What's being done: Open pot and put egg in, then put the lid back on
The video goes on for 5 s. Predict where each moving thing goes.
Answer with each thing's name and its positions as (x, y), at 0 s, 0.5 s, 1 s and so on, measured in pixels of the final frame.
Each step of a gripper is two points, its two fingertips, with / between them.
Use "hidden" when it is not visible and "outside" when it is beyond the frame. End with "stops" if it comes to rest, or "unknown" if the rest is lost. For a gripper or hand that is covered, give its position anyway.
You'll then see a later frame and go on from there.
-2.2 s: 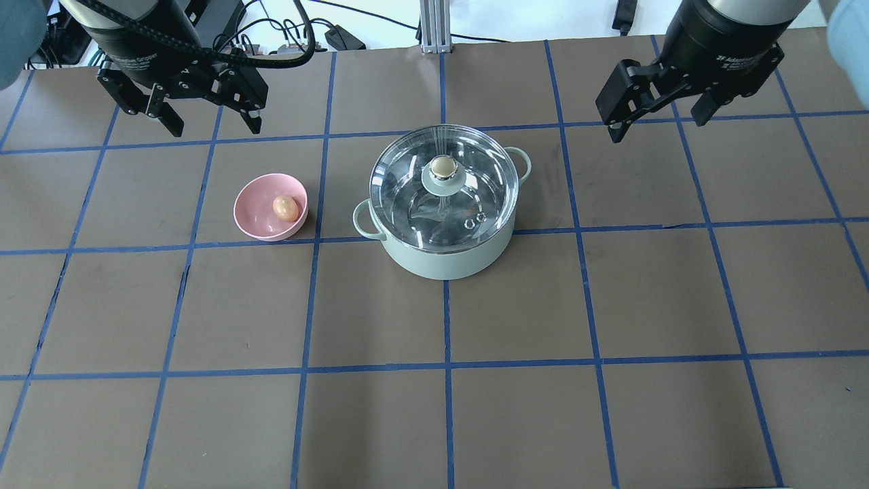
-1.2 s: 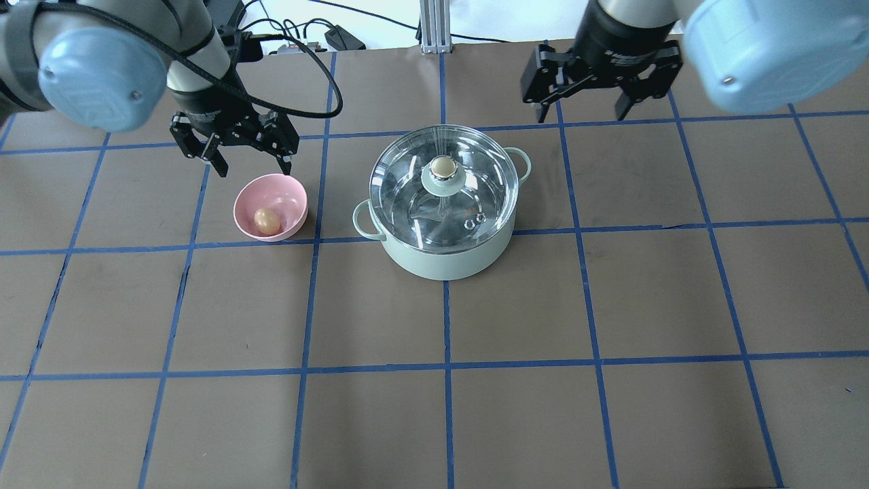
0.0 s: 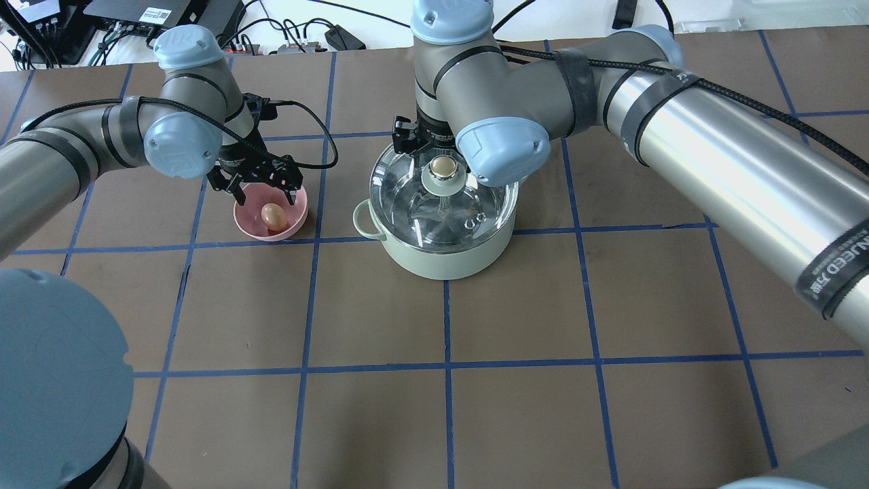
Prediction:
brown egg: (274, 216) (272, 217) (270, 219) (274, 220) (269, 205) (316, 181) (411, 173) (452, 200) (452, 205) (445, 209) (435, 212)
glass pot lid with knob: (444, 187) (449, 184) (454, 181) (593, 137) (668, 133) (675, 142) (676, 145) (678, 147) (679, 147) (678, 144) (638, 146)
robot's left gripper: (246, 204)/(291, 203) (250, 214)/(295, 214) (254, 219)/(296, 218) (265, 221)/(289, 221) (260, 208)/(283, 207) (281, 170)/(307, 167) (392, 175)/(418, 169) (440, 200)/(464, 194) (439, 206)/(467, 200) (411, 202)/(468, 190) (280, 201)/(351, 188)
robot's right gripper: (425, 162)/(473, 166) (437, 166)/(466, 168) (453, 151)/(484, 152) (574, 106)/(608, 104) (658, 99)/(692, 95) (670, 110)/(704, 106) (670, 111)/(704, 107) (671, 113)/(705, 109) (672, 113)/(707, 109) (672, 110)/(707, 106) (624, 109)/(660, 108)

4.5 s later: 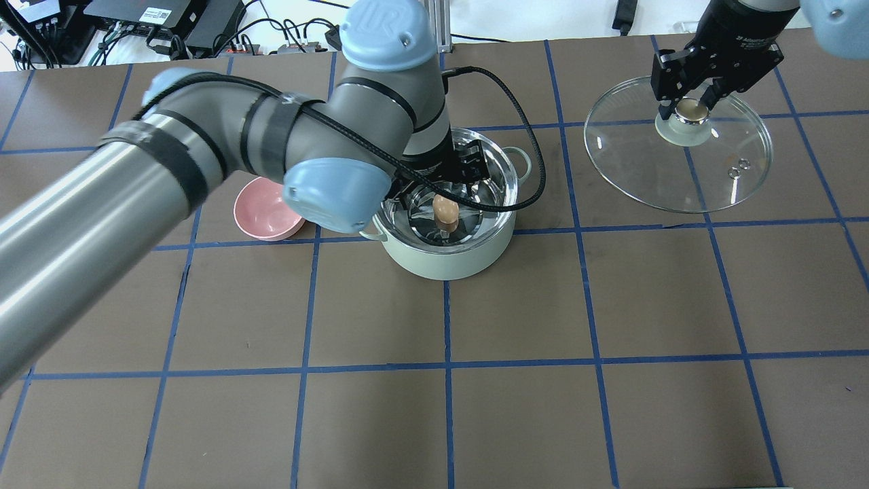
glass pot lid with knob: (678, 144) (638, 146) (535, 156) (473, 172) (447, 180) (441, 183) stops
robot's left gripper: (411, 202)/(468, 190) (280, 201)/(351, 188) (186, 167)/(257, 157) (203, 148)/(273, 145) stops
robot's right gripper: (672, 110)/(707, 106) (624, 109)/(660, 108) (526, 122)/(559, 124) (447, 144)/(477, 148) (436, 147)/(465, 151) (433, 154)/(462, 158) (434, 162)/(463, 166) (434, 164)/(463, 167) (435, 165)/(464, 167) (431, 162)/(470, 164) (450, 128)/(510, 129)

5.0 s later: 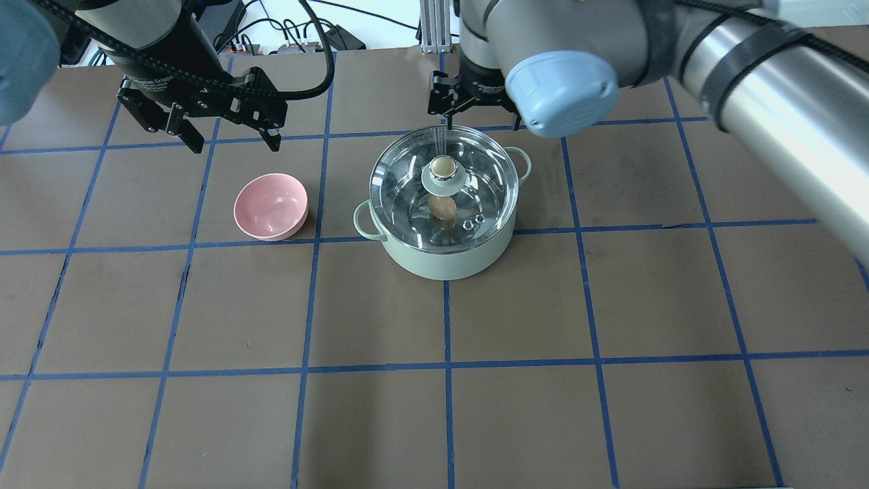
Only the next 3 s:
robot's right gripper: (450, 128)/(510, 129) (563, 108)/(635, 100) (606, 123)/(682, 113) (618, 120)/(696, 111) (620, 128)/(700, 118) stops

